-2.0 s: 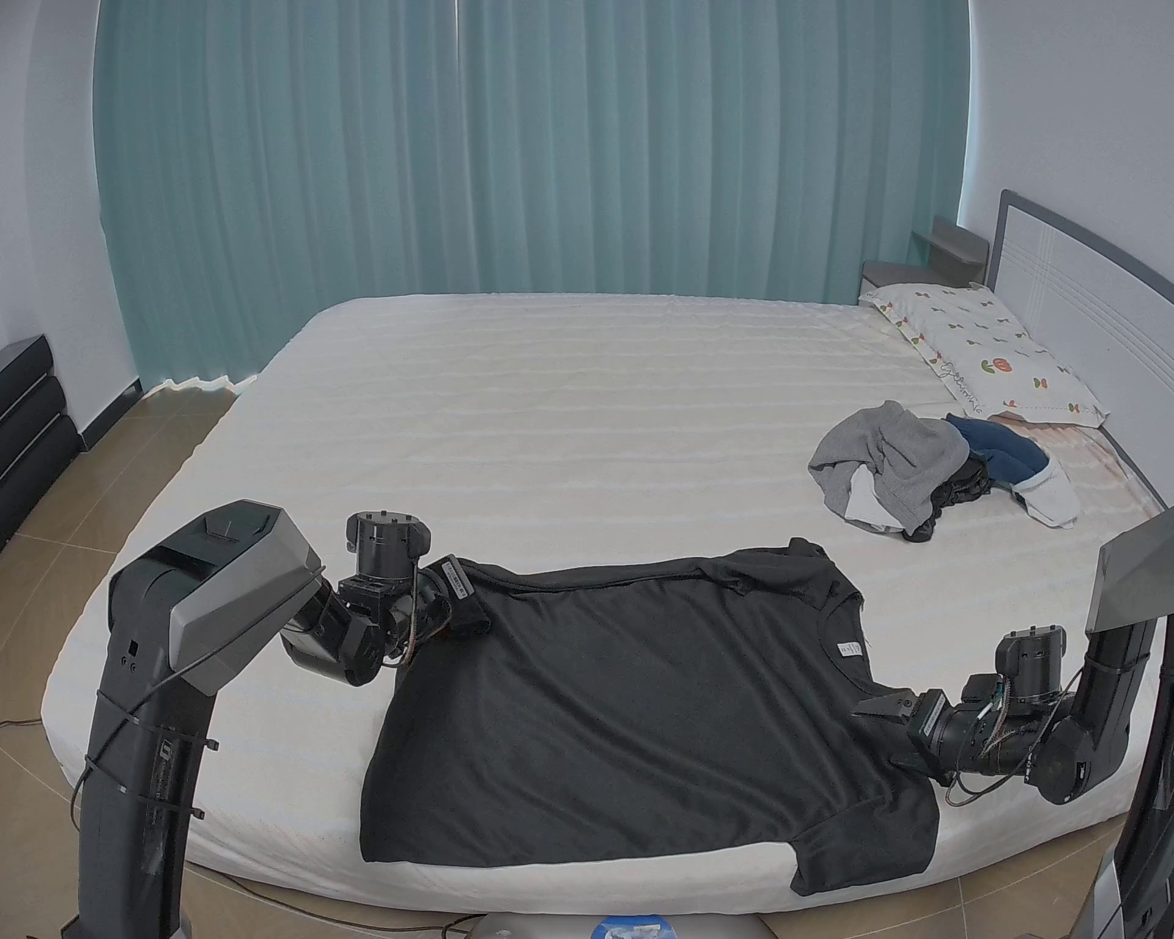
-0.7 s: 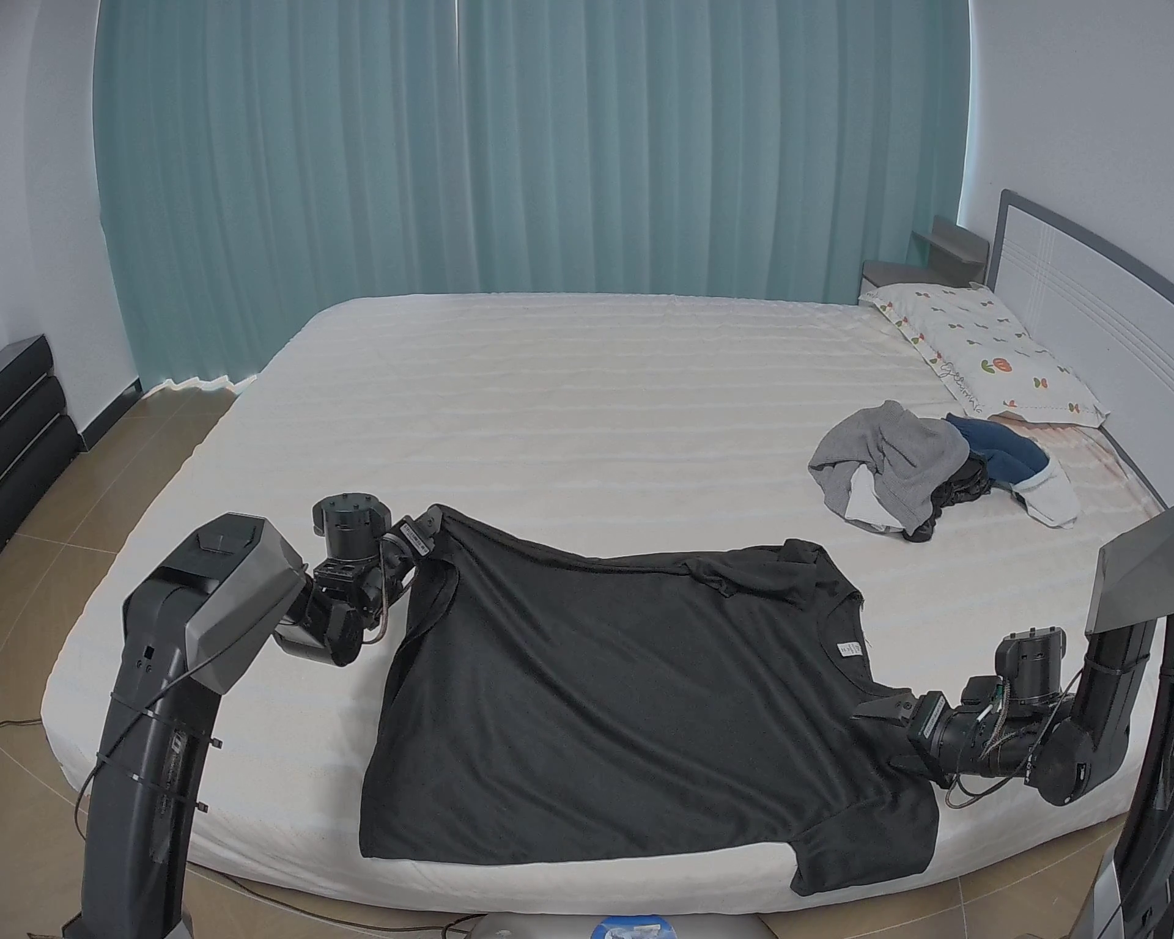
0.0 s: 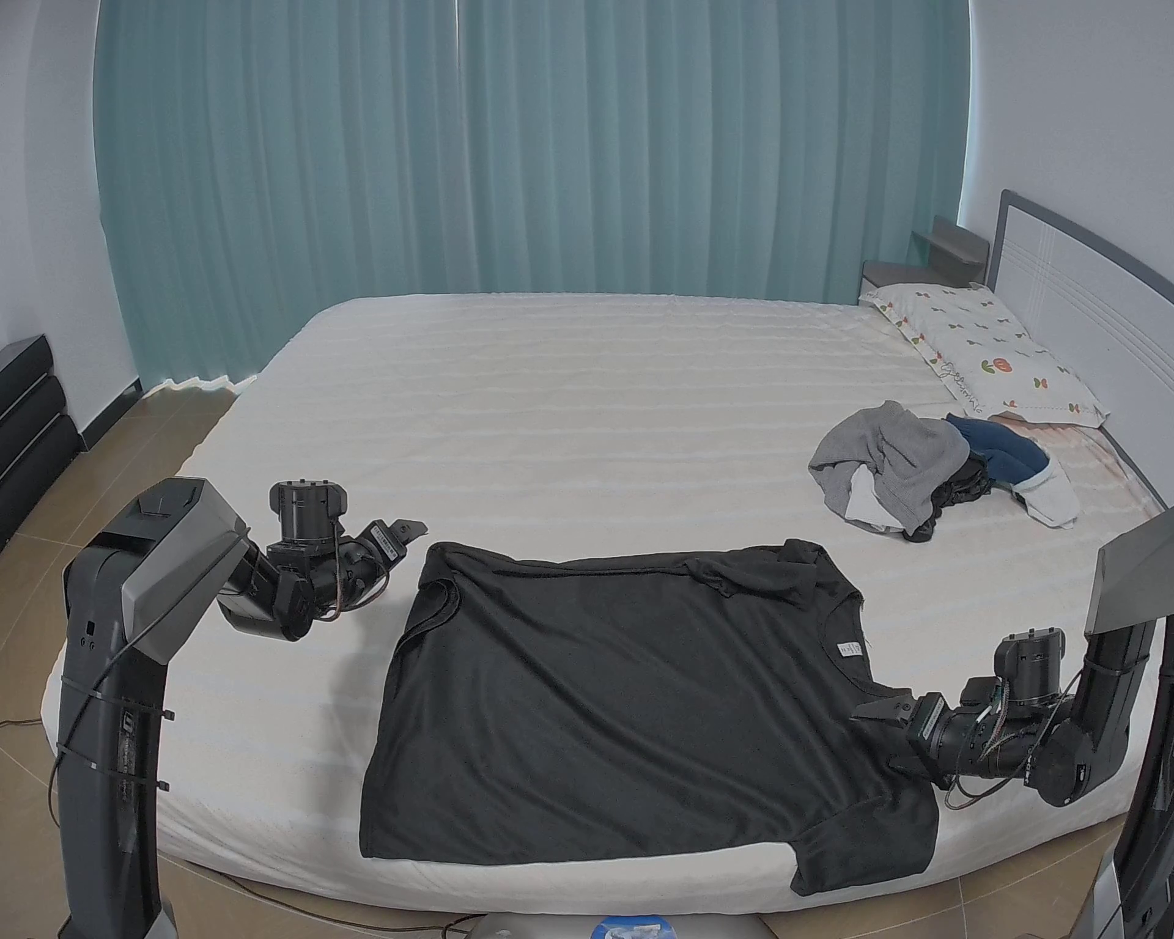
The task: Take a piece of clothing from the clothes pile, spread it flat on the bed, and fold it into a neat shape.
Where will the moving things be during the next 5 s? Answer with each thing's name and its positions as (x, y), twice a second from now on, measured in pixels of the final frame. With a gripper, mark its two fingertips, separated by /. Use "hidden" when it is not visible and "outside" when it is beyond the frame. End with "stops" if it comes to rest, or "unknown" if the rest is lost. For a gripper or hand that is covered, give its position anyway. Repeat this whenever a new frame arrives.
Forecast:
robot's left gripper: (381, 576)/(428, 532) (415, 594)/(465, 553) (424, 565)/(428, 562) (400, 527)/(402, 524) (394, 526)/(396, 524) (375, 545)/(408, 505) (369, 586)/(404, 529) (377, 599)/(413, 540) stops
robot's right gripper: (858, 706)/(893, 754) (858, 705)/(893, 753) (858, 706)/(893, 753) (858, 705)/(893, 753) (858, 705)/(893, 753) (858, 705)/(893, 752) (865, 655)/(896, 707) (826, 558)/(867, 605) (777, 558)/(826, 587) (802, 489)/(805, 491) (802, 488)/(805, 490)

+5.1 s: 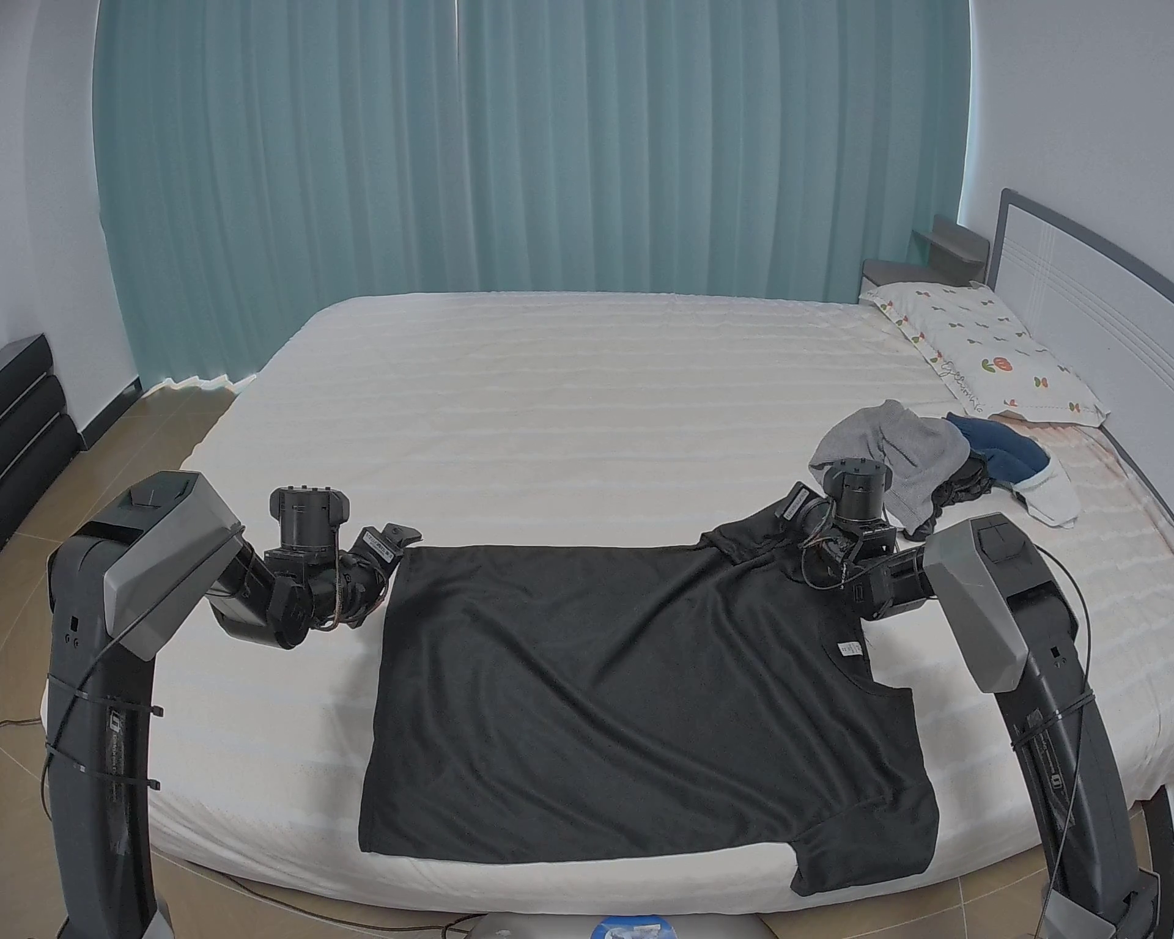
black T-shirt: (644, 702) (644, 702) (644, 702) (645, 702) (646, 700) (648, 699) (648, 699) (647, 696) (646, 685) (645, 677) (644, 670)
robot's left gripper: (382, 597)/(418, 539) (382, 597)/(419, 539) (383, 597)/(420, 539) (383, 598)/(420, 540) (382, 598)/(420, 541) (383, 598)/(421, 541) (375, 589)/(417, 531) (362, 650)/(408, 593) (357, 696)/(408, 643) (342, 772)/(406, 737) (353, 807)/(428, 784)
robot's right gripper: (801, 490)/(809, 496) (796, 523)/(845, 556) (840, 541)/(885, 575) (842, 577)/(868, 596) (876, 541)/(878, 543) (857, 535)/(893, 564) (863, 581)/(907, 620) (878, 594)/(920, 638) (881, 631)/(924, 675) (890, 678)/(932, 719) (885, 712)/(928, 750)

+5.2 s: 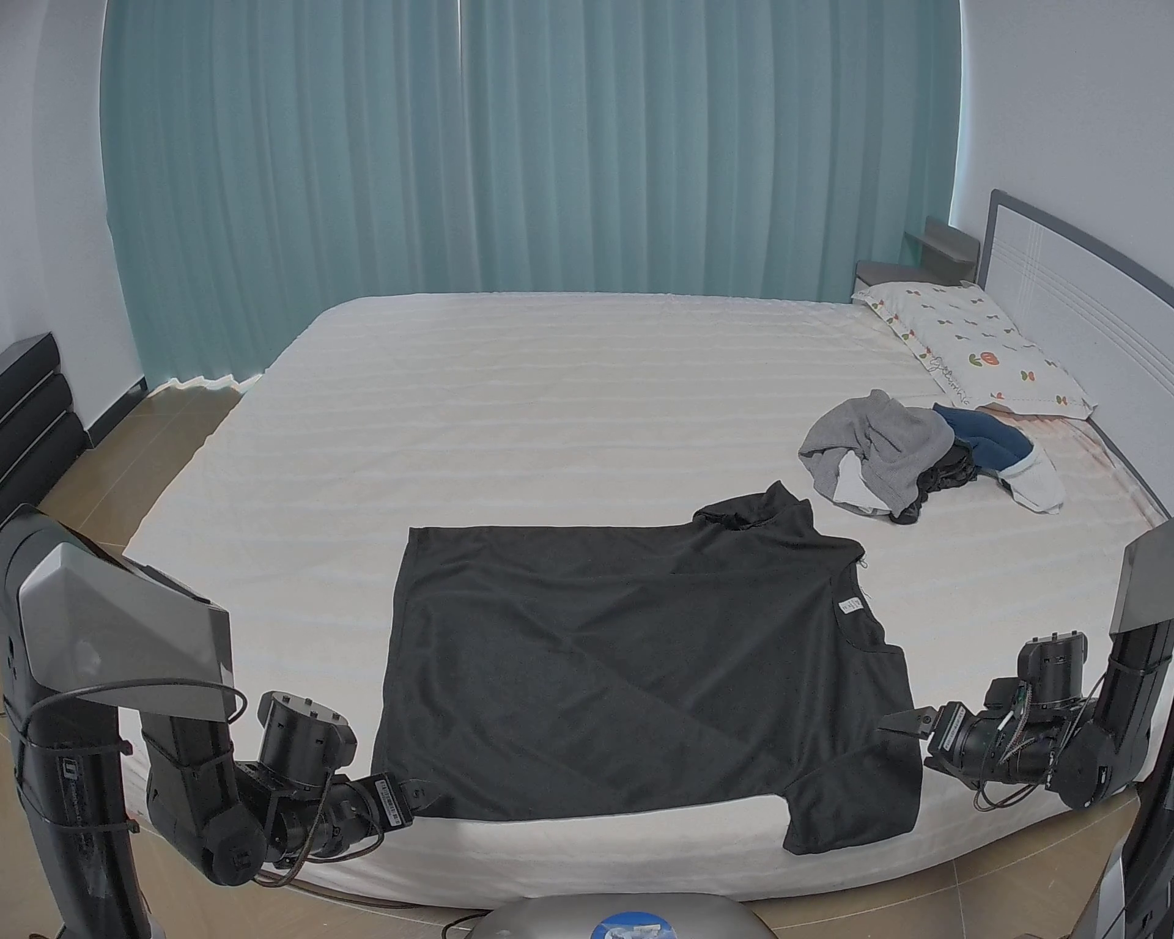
robot's left gripper: (359, 812)/(436, 791) (386, 807)/(390, 807) (350, 815)/(355, 814) (342, 800)/(354, 798) (348, 806)/(426, 797) (387, 800)/(391, 799) (362, 806)/(367, 805) (336, 806)/(341, 806) (351, 769)/(355, 767) (353, 740)/(356, 738) (356, 733)/(360, 731)
robot's right gripper: (885, 717)/(928, 754) (887, 731)/(934, 761) (885, 748)/(935, 774) (885, 751)/(934, 776) (884, 749)/(933, 775) (884, 740)/(932, 764) (884, 750)/(932, 774) (883, 750)/(932, 774) (875, 732)/(923, 757) (900, 701)/(903, 703) (885, 663)/(897, 670)

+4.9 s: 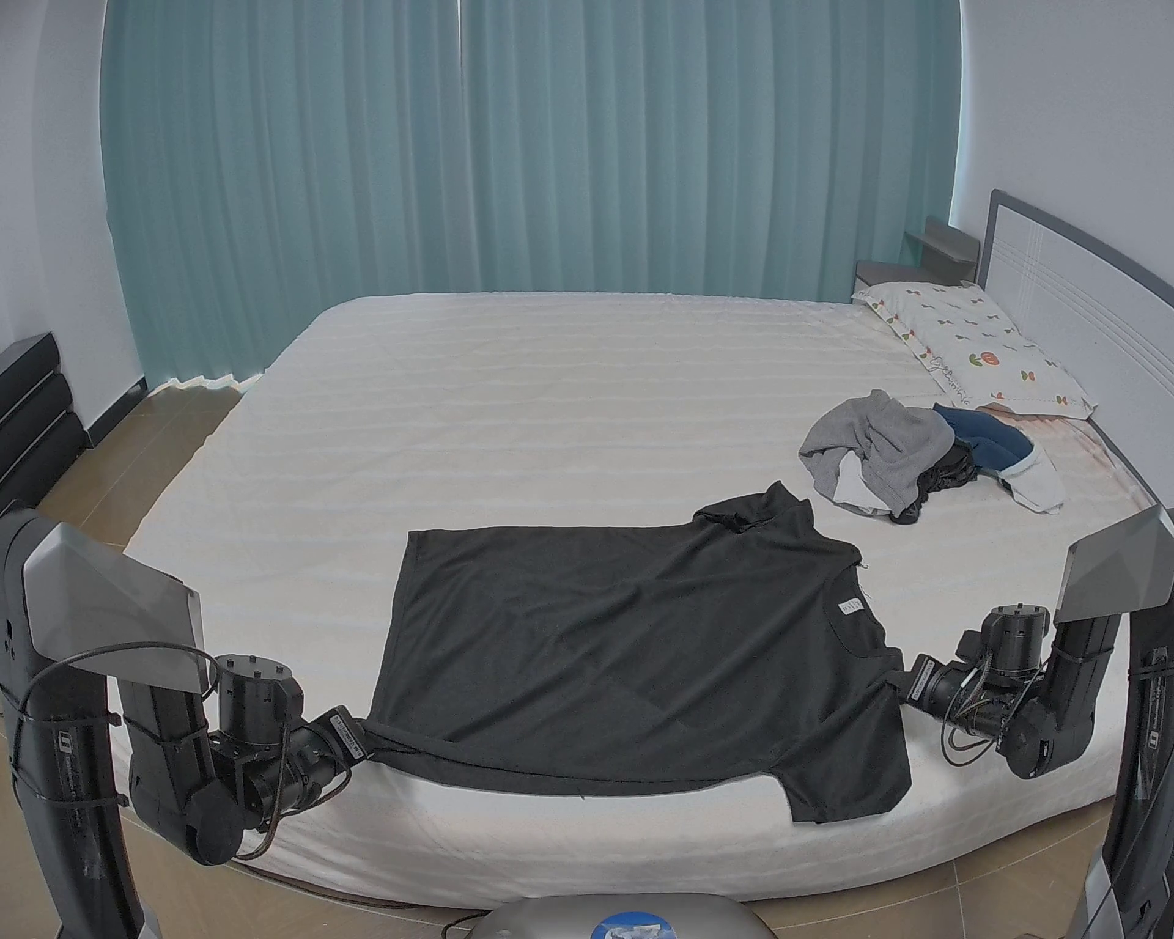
black T-shirt: (644, 657) (644, 657) (644, 657) (644, 657) (645, 659) (647, 664) (649, 672) (649, 689) (648, 709) (650, 716) (650, 698)
robot's left gripper: (356, 732)/(359, 730) (357, 735)/(360, 732) (356, 735)/(360, 733) (356, 736)/(360, 734) (353, 740)/(357, 739) (337, 762)/(341, 761) (324, 785)/(328, 784) (317, 819)/(322, 819) (311, 852)/(316, 853) (302, 859)/(307, 860) (321, 770)/(325, 769)
robot's right gripper: (892, 669)/(895, 670) (880, 655)/(919, 686) (873, 729)/(917, 741) (863, 740)/(897, 747) (904, 761)/(907, 762) (917, 787)/(919, 787) (946, 803)/(948, 803) (958, 814)/(960, 814) (965, 822)/(968, 821) (971, 827)/(974, 827) (978, 762)/(980, 762)

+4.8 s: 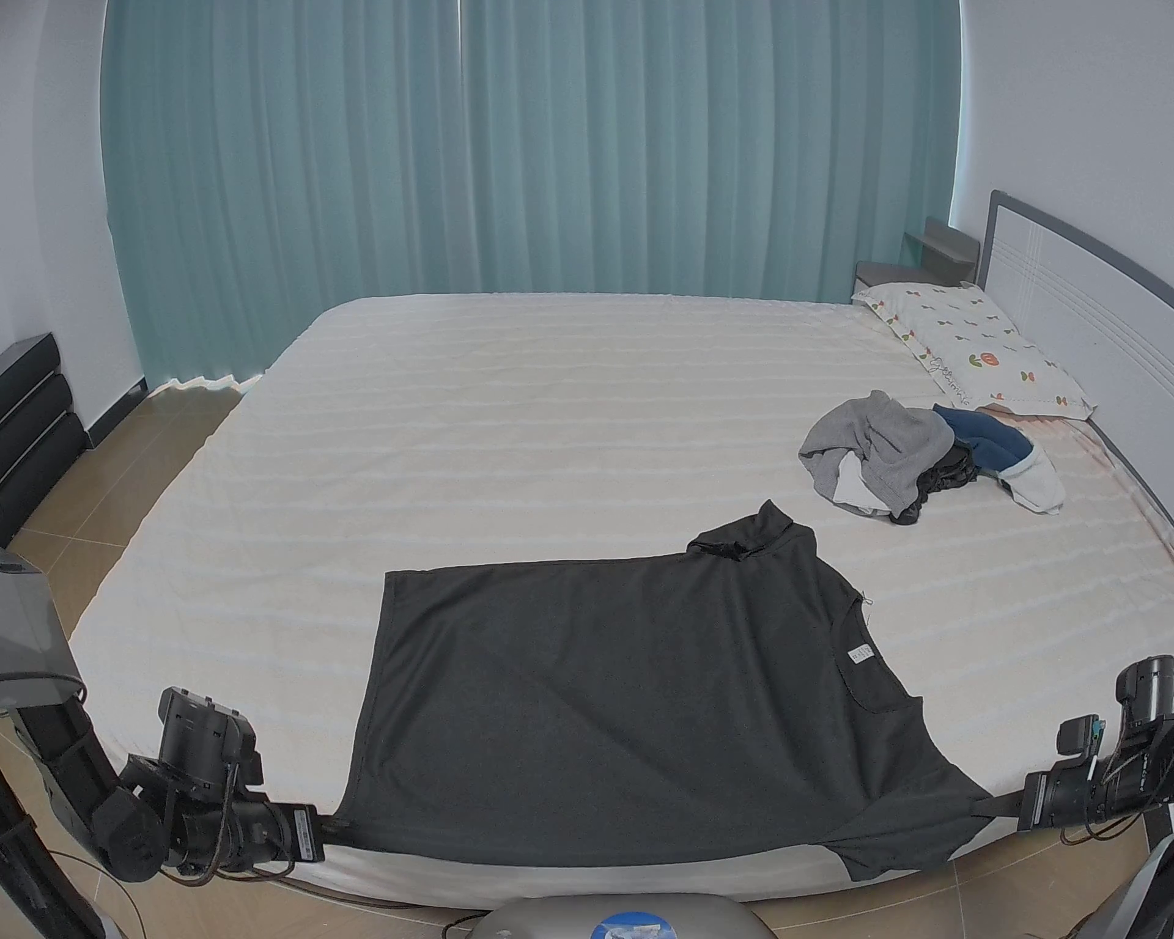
black T-shirt: (653, 710) (646, 680) stops
robot's left gripper: (312, 820)/(317, 819) (313, 724)/(317, 722) (316, 716)/(320, 714) (332, 705)/(336, 702) (349, 701)/(353, 699) (358, 702)/(362, 699) (333, 720)/(392, 679) (330, 732)/(386, 687) stops
robot's right gripper: (977, 797)/(980, 797) (968, 718)/(971, 719) (961, 702)/(964, 703) (941, 679)/(943, 680) (919, 667)/(921, 668) (902, 666)/(904, 667) (873, 656)/(914, 683) (881, 678)/(922, 712) (862, 684)/(906, 718) (847, 701)/(895, 735) (871, 711)/(880, 717)

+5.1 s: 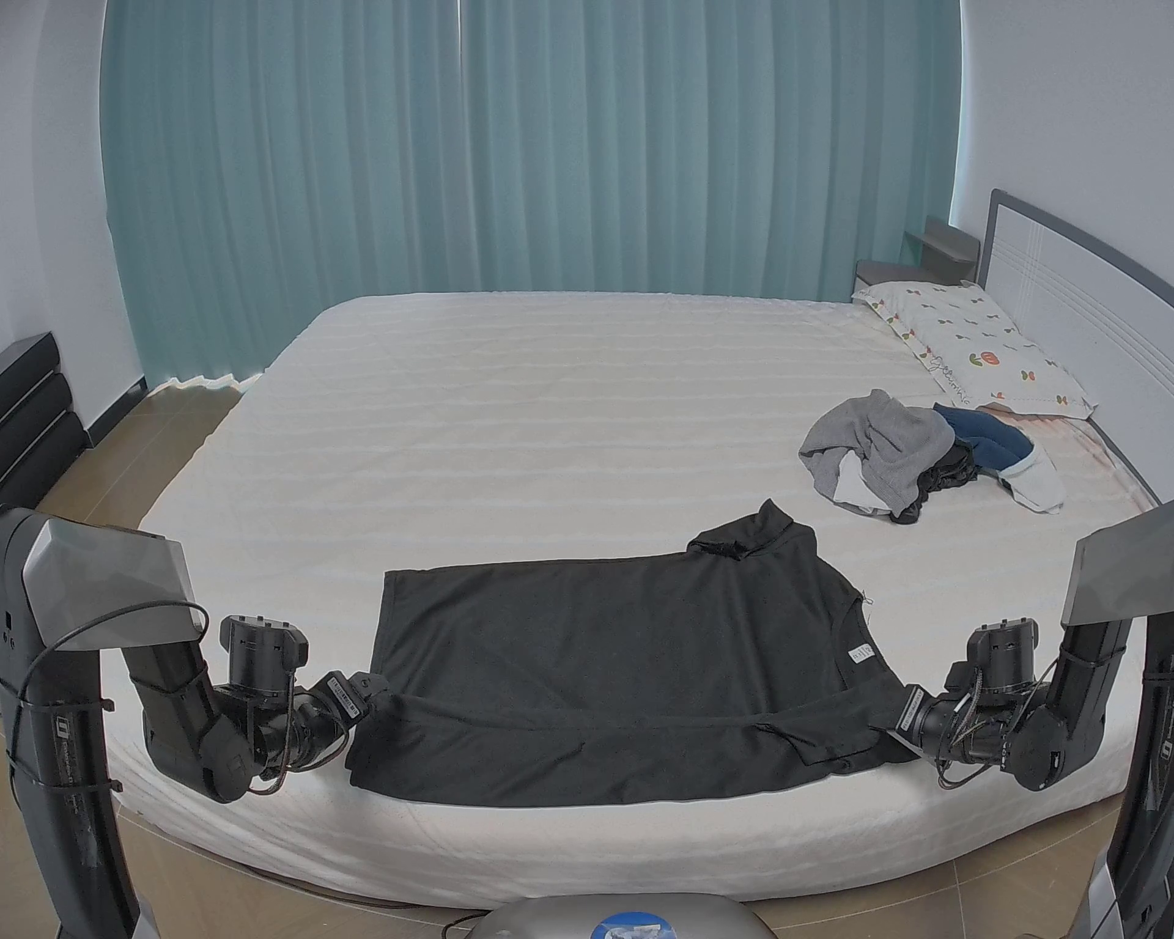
robot's left gripper: (328, 731)/(384, 685) (328, 731)/(384, 685) (328, 731)/(384, 685) (328, 731)/(384, 685) (323, 719)/(376, 672) (328, 703)/(381, 656) (354, 710)/(414, 673) (362, 713)/(423, 679) (380, 707)/(383, 705) (361, 696)/(364, 694) (351, 696)/(354, 694)
robot's right gripper: (875, 715)/(877, 717) (877, 709)/(880, 711) (880, 710)/(883, 712) (858, 720)/(909, 753) (897, 660)/(941, 701) (889, 656)/(932, 697) (886, 663)/(928, 705) (885, 668)/(929, 709) (886, 668)/(929, 709) (889, 654)/(931, 695) (874, 655)/(922, 680)

